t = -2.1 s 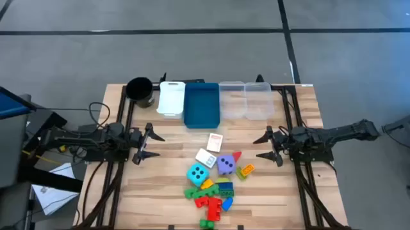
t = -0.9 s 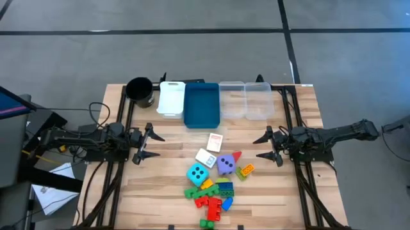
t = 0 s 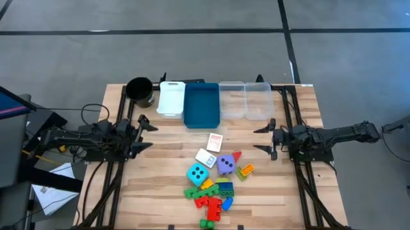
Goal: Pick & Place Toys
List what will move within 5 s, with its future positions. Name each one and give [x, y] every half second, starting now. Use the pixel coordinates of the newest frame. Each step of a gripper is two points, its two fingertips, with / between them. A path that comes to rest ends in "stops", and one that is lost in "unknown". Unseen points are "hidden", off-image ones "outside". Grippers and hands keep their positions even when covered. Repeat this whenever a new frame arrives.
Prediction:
robot's left gripper: [159, 129]/[155, 143] [167, 125]/[166, 138] stops
robot's right gripper: [253, 145]/[253, 133] [254, 135]/[255, 124] [256, 145]/[253, 133] [255, 156]/[251, 139] [247, 154]/[247, 137] [242, 158]/[242, 142] [231, 172]/[229, 154] [227, 171]/[226, 154] [226, 171]/[226, 154] [223, 171]/[223, 153] [222, 168]/[222, 151]

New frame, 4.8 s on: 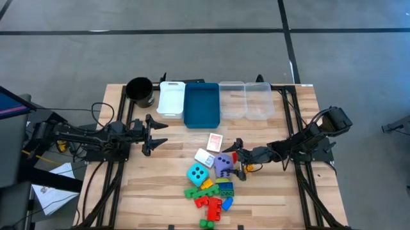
purple die: [223, 165] [222, 167] [222, 168] [223, 168] [223, 165] [222, 161] [220, 156] [212, 134] [203, 104] [201, 90] [202, 94]
robot's right gripper: [222, 170]/[222, 152] [222, 168]/[222, 152] [224, 174]/[223, 157] [226, 175]/[225, 158] [227, 172]/[226, 156] [226, 166]/[228, 150] [222, 164]/[225, 149] [214, 149]/[219, 135] [202, 104]/[210, 92] [203, 94]/[210, 84] [198, 94]/[206, 82]

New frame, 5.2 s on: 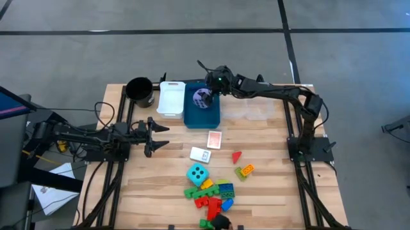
turquoise die: [197, 174] [197, 174] [197, 174] [197, 174] [197, 174] [197, 174] [197, 174] [198, 169] [199, 164] stops
robot's left gripper: [170, 129]/[170, 141] [170, 130]/[170, 141] [170, 130]/[170, 141] [170, 130]/[170, 141] [170, 129]/[170, 142] [171, 160]/[169, 164] [180, 186]/[180, 186] [196, 184]/[196, 184] [199, 173]/[199, 173] [194, 155]/[194, 155] [185, 156]/[185, 156]
robot's right gripper: [198, 94]/[205, 82] [195, 129]/[201, 113] [191, 163]/[200, 146] [199, 178]/[209, 161] [201, 171]/[212, 157] [201, 170]/[212, 156] [202, 176]/[213, 161] [203, 176]/[213, 161] stops

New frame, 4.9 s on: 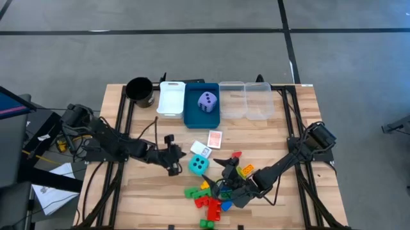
robot's left gripper: [186, 155]/[186, 155] [186, 161]/[186, 161] [187, 165]/[187, 165] [187, 169]/[187, 169] [188, 161]/[188, 161] [188, 167]/[188, 167] [187, 161]/[187, 161] [191, 169]/[191, 169] [186, 157]/[186, 157] [184, 153]/[184, 153] [182, 153]/[182, 153]

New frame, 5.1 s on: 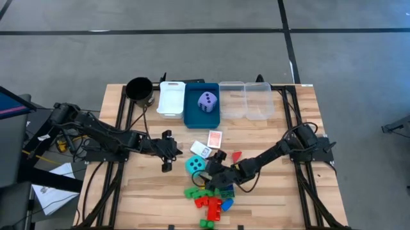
robot's left gripper: [182, 153]/[182, 153] [180, 161]/[180, 161] [182, 158]/[182, 158] [187, 164]/[187, 164] [187, 172]/[187, 172] [189, 174]/[189, 174] [189, 174]/[189, 174] [186, 178]/[186, 178] [186, 172]/[186, 172] [186, 169]/[186, 169] [186, 169]/[186, 169]
robot's right gripper: [199, 175]/[205, 159] [196, 176]/[202, 160] [195, 174]/[204, 159] [199, 175]/[209, 162] [200, 180]/[210, 167] [202, 180]/[211, 164] [200, 176]/[207, 160] [196, 178]/[200, 161] [196, 180]/[202, 163] [196, 182]/[201, 165] [195, 181]/[200, 166]

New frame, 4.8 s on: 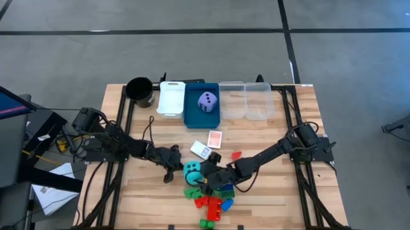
turquoise die: [193, 172] [192, 172] [192, 152] [191, 129] [194, 115] [202, 116] stops
robot's left gripper: [186, 169]/[186, 169] [186, 169]/[186, 169] [181, 156]/[181, 156] [170, 130]/[170, 130] [169, 136]/[169, 136] [173, 151]/[173, 151] [184, 154]/[184, 155] [189, 150]/[188, 160] [187, 131]/[187, 143] [187, 142]/[185, 153] [187, 143]/[185, 154]
robot's right gripper: [196, 183]/[200, 166] [196, 177]/[199, 167] [196, 163]/[200, 157] [198, 120]/[203, 115] [193, 113]/[199, 105] [195, 144]/[201, 132] [208, 156]/[217, 146] [220, 154]/[231, 148] [233, 157]/[243, 151] [232, 158]/[242, 146] [232, 156]/[241, 144]

